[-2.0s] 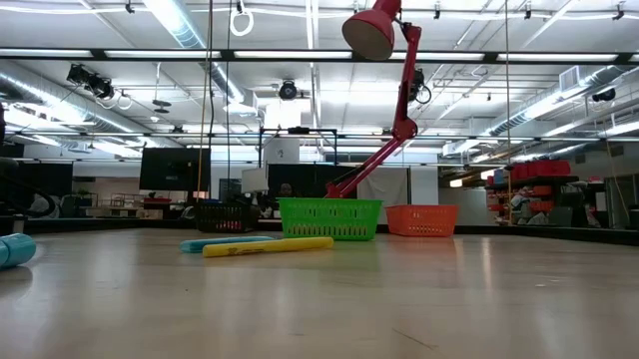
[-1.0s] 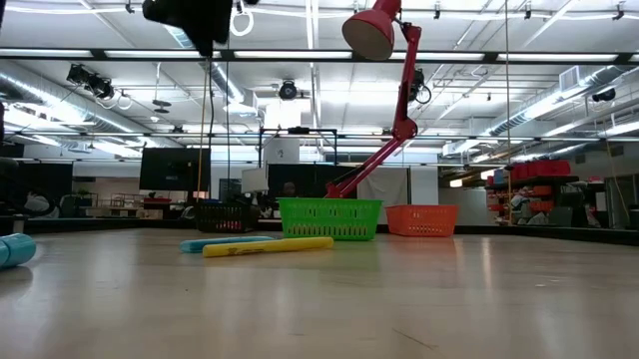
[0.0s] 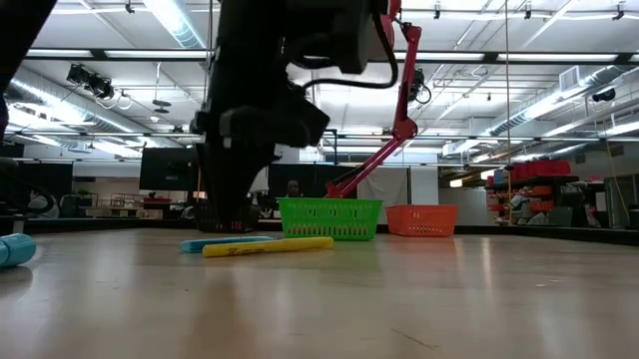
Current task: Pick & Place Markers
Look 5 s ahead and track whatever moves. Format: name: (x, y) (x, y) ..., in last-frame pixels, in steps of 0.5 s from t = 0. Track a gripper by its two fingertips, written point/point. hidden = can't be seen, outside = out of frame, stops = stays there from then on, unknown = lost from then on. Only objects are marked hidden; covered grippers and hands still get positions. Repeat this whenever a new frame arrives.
robot's left gripper: (218, 217)/(225, 225) (223, 235)/(231, 243) (223, 224)/(231, 231) (218, 225)/(229, 231) (241, 224)/(254, 230) (244, 229)/(257, 236) (232, 229)/(244, 237) (234, 228)/(246, 235) (243, 212)/(256, 219) (224, 242)/(236, 252) (218, 255)/(226, 263)

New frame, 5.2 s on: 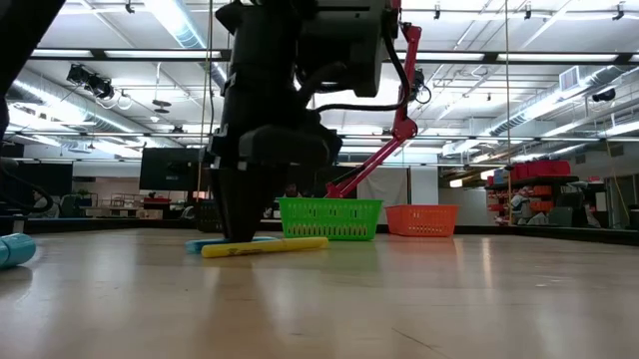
robot's left gripper: (224, 256)/(230, 260) (223, 226)/(224, 228) (263, 122)/(264, 121) outside outside outside outside outside outside outside outside

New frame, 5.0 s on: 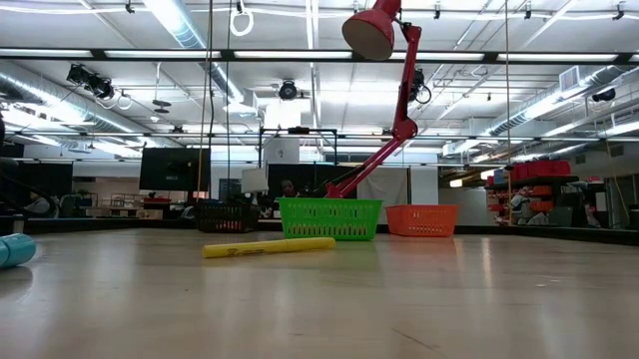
blue marker: hidden hidden hidden hidden (447, 127) (426, 170) (419, 190) hidden hidden hidden hidden
robot's right gripper: outside outside (424, 35)/(425, 36) (442, 110)/(443, 110) (449, 127)/(451, 128) (424, 175)/(425, 176) (417, 202)/(418, 202) (410, 205)/(424, 205) (394, 177)/(412, 179) (375, 97)/(391, 106) outside

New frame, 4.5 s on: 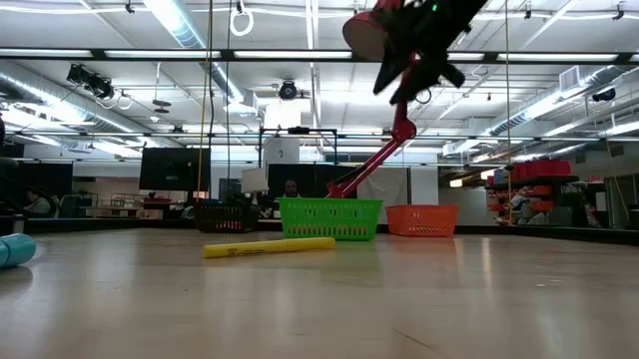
robot's right gripper: (375, 97)/(391, 106) outside outside (460, 60)/(458, 76) (485, 84)/(488, 95) (500, 87)/(500, 101) (497, 106)/(498, 120) (491, 104)/(492, 118) (487, 95)/(487, 109) (494, 131)/(486, 143) (494, 137)/(486, 149)

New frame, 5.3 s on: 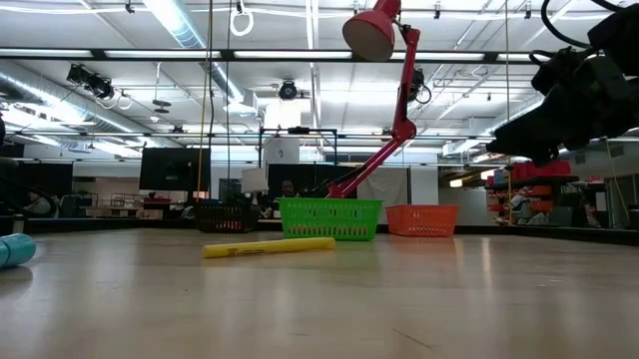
yellow marker: (269, 247) (269, 247) (269, 247) (269, 247) (269, 247) (269, 247) (269, 247) (269, 247) (269, 247) (269, 233) (263, 158)
robot's left gripper: outside outside outside outside (220, 53)/(261, 31) (245, 127)/(291, 102) (247, 198)/(292, 188) (244, 249)/(286, 252) (247, 254)/(273, 256) (258, 255)/(261, 256) (265, 150)/(268, 148)

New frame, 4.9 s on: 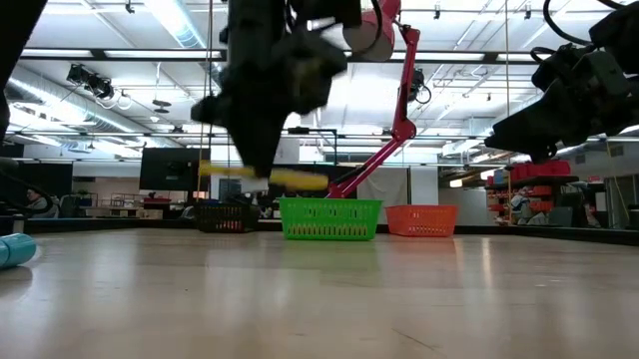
yellow marker: (264, 175) (262, 92) (260, 58) (257, 93) (245, 112) (233, 130) (223, 152) (222, 178) hidden hidden hidden
robot's left gripper: (258, 178)/(261, 177) (279, 58)/(282, 55) (253, 59)/(255, 57) (251, 97)/(253, 96) (243, 118)/(245, 118) (225, 128)/(227, 127) (221, 150)/(223, 150) (220, 188)/(223, 188) (215, 209)/(219, 208) (222, 203)/(238, 201) (229, 168)/(251, 163)

